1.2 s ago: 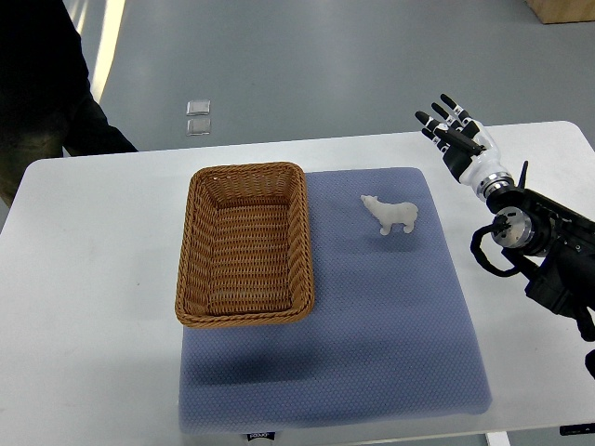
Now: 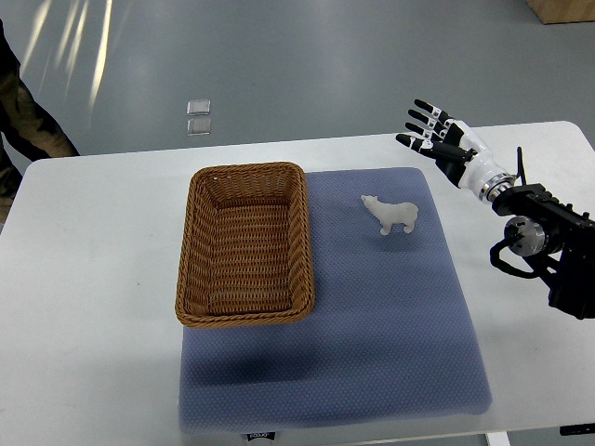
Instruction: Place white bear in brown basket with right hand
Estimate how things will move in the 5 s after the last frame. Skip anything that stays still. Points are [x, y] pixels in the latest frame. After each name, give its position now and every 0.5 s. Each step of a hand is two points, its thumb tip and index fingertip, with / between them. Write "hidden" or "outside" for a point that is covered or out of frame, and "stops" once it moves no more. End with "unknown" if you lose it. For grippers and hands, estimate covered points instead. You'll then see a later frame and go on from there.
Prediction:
white toy bear: [390, 214] [390, 214] [390, 214] [390, 214] [379, 194] [368, 173] [356, 153] [309, 184] [261, 214] [256, 208] [256, 208]
right robot hand: [398, 138]/[416, 102] [387, 182]/[386, 129] [385, 227]/[363, 168] [401, 230]/[377, 187] [389, 208]/[371, 171] [378, 186]/[364, 155] [366, 164]/[357, 139] [322, 189]/[301, 159] [277, 214]/[244, 178] [321, 186]/[303, 141] [383, 139]/[398, 94]

